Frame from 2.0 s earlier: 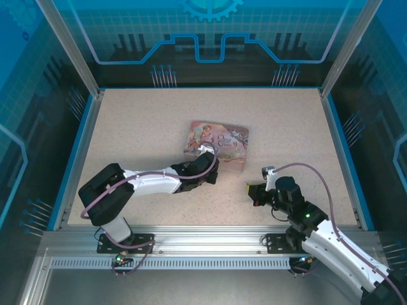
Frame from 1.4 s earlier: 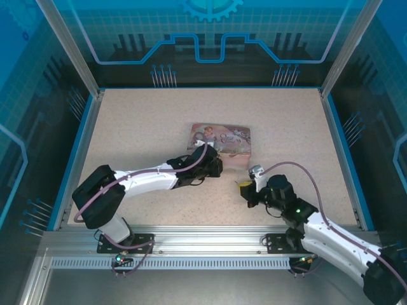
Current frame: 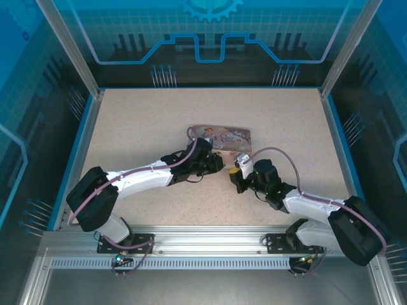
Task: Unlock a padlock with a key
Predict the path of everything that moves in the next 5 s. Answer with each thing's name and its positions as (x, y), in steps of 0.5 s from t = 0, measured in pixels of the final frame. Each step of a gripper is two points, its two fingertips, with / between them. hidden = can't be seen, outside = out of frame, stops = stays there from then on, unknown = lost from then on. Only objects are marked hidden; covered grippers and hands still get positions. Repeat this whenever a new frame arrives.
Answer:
small metal key: (228, 170) (228, 168) (228, 167) (227, 166) (228, 164) (228, 163) (227, 161) (226, 161) (226, 160) (226, 161) (231, 160)
robot's left gripper: (218, 161)/(221, 161) (218, 161)/(221, 160) (219, 160)/(221, 159) (219, 159)/(221, 158) (219, 157)/(222, 156) (220, 155)/(222, 155) (219, 154)/(221, 153) (218, 155)/(220, 154) (221, 155)/(222, 155) (220, 157)/(222, 156) (205, 154)/(214, 155)
robot's right gripper: (231, 171)/(231, 171) (230, 170)/(230, 170) (230, 168)/(230, 168) (230, 167)/(230, 167) (230, 165)/(230, 165) (230, 164)/(230, 164) (229, 162)/(229, 162) (228, 162)/(228, 162) (228, 161)/(228, 161) (226, 162)/(226, 162) (230, 159)/(230, 159)

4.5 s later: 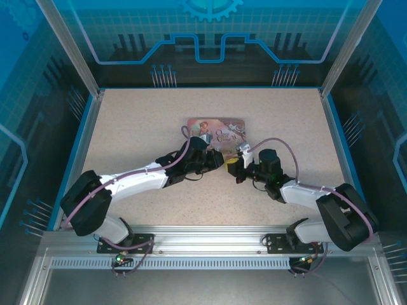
pink storybook-print tin box: (216, 140) (216, 140) (216, 140) (215, 139) (214, 135) (215, 133) (216, 132) stops
small metal key: (226, 161) (231, 160) (236, 158) (239, 157) (241, 158) (242, 159) (242, 161) (242, 165) (241, 170) (231, 172) (229, 170)
robot's left gripper: (221, 157)/(222, 156) (206, 154)/(214, 154) (200, 160)/(216, 167) (203, 158)/(220, 165) (199, 149)/(215, 155) (204, 151)/(215, 155) (206, 150)/(213, 153) (210, 149)/(214, 151) (209, 151)/(213, 152) (212, 151)/(216, 152) (215, 151)/(219, 151)
robot's right gripper: (226, 162)/(226, 162) (230, 159)/(230, 159) (239, 157)/(239, 157) (243, 157)/(243, 157) (244, 157)/(244, 157) (245, 159)/(245, 159) (245, 160)/(245, 160) (245, 165)/(245, 165) (244, 171)/(244, 171) (234, 174)/(234, 174) (230, 173)/(230, 173)

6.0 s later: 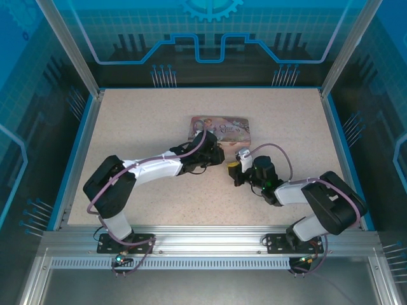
small metal key: (227, 164) (227, 162) (226, 160) (226, 161) (225, 161) (225, 161) (225, 159) (224, 158) (223, 157) stops
robot's right gripper: (229, 165)/(229, 165) (229, 163)/(229, 163) (229, 162)/(229, 162) (229, 163)/(229, 163) (228, 162)/(228, 162) (228, 161)/(228, 161) (228, 159)/(228, 159) (227, 159)/(227, 159) (226, 157)/(226, 157) (222, 154)/(222, 154) (222, 153)/(222, 153)

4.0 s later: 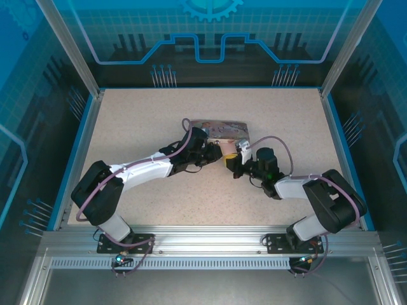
pink storybook-print tin box: (219, 139) (218, 138) (216, 137) (216, 136) (216, 137) (216, 137) (216, 137) (216, 137) (214, 139) (212, 143) (211, 147)
small blue padlock: (219, 150) (218, 149) (217, 148) (217, 148) (217, 149) (217, 149) (217, 150) (218, 150) (217, 154) (214, 164) (210, 171)
small metal key: (223, 157) (222, 156) (221, 155) (221, 155) (221, 155) (221, 155) (221, 156) (221, 156) (220, 161) (218, 171) (214, 177)
robot's left gripper: (218, 152)/(221, 151) (215, 150)/(218, 149) (214, 149)/(217, 148) (216, 149)/(219, 148) (216, 150)/(218, 149) (216, 151)/(218, 150) (216, 150)/(218, 150) (216, 151)/(218, 150) (213, 156)/(222, 153) (203, 165)/(217, 160) (197, 178)/(205, 173)
robot's right gripper: (226, 157)/(226, 157) (222, 154)/(222, 154) (222, 153)/(222, 153) (224, 153)/(224, 153) (223, 154)/(223, 154) (222, 155)/(222, 155) (222, 154)/(222, 154) (222, 155)/(222, 155) (220, 158)/(220, 158) (219, 170)/(219, 170) (214, 177)/(214, 177)

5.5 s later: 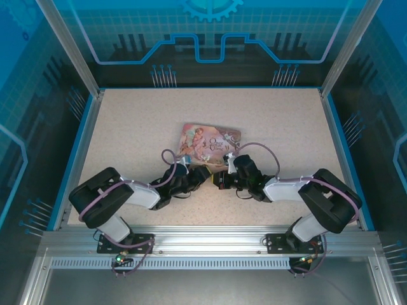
robot's right gripper: (213, 177)/(213, 177) (214, 177)/(214, 177) (212, 177)/(217, 177) (221, 177)/(233, 170) (220, 186)/(229, 177) (214, 180)/(223, 171) (213, 175)/(219, 168) (213, 171)/(214, 171) (216, 171)/(216, 171) (216, 174)/(222, 170) (229, 167)/(242, 162)

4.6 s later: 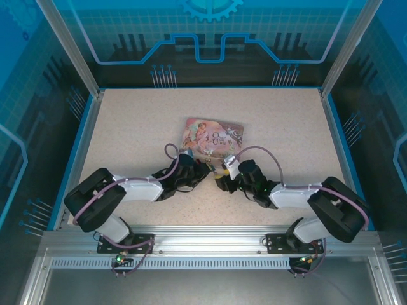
pink storybook-print tin box: (212, 143) (211, 143) (211, 144) (211, 144) (207, 141) (203, 139) stops
small blue padlock: (211, 167) (209, 168) (206, 168) (205, 168) (205, 165) (205, 162) stops
small metal key: (216, 173) (211, 175) (206, 177) (205, 176) (205, 173) (206, 169) stops
robot's left gripper: (209, 166)/(209, 166) (206, 168)/(206, 168) (199, 172)/(205, 169) (160, 146)/(175, 136) (157, 142)/(172, 132) (156, 136)/(171, 128) (175, 127)/(186, 123) (184, 131)/(195, 127) stops
robot's right gripper: (218, 176)/(225, 170) (232, 166)/(245, 162) (235, 162)/(254, 161) (236, 157)/(254, 160) (225, 137)/(240, 141) (225, 115)/(240, 119) (227, 162)/(238, 165) (216, 167)/(222, 169) (210, 162)/(214, 164) (208, 160)/(212, 162) (207, 159)/(210, 161)

